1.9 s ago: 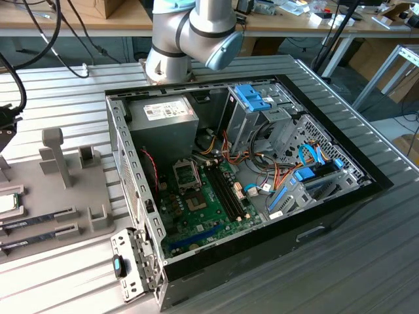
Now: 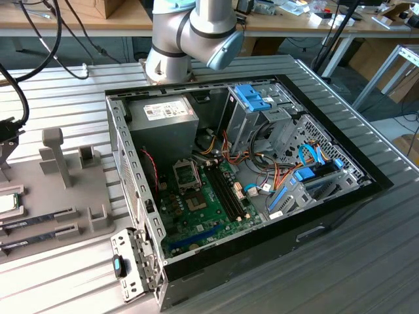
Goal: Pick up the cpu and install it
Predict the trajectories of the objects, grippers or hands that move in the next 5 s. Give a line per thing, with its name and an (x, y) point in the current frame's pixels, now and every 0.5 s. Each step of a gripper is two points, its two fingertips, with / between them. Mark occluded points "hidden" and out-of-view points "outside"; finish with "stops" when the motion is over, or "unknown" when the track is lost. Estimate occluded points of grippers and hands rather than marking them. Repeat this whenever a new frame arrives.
gripper: outside outside outside outside outside outside outside (4, 189)/outside (11, 188)/outside (16, 186)/outside (17, 186)/outside

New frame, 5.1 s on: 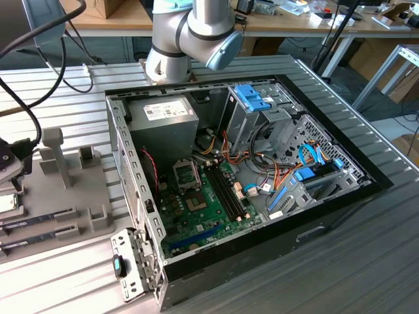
gripper: (17, 187)/outside (19, 189)/outside (20, 192)/outside (21, 194)/outside (22, 196)/outside (23, 197)/outside (23, 199)/outside (24, 200)/outside (24, 200)/outside (23, 200)/outside (20, 201)/outside

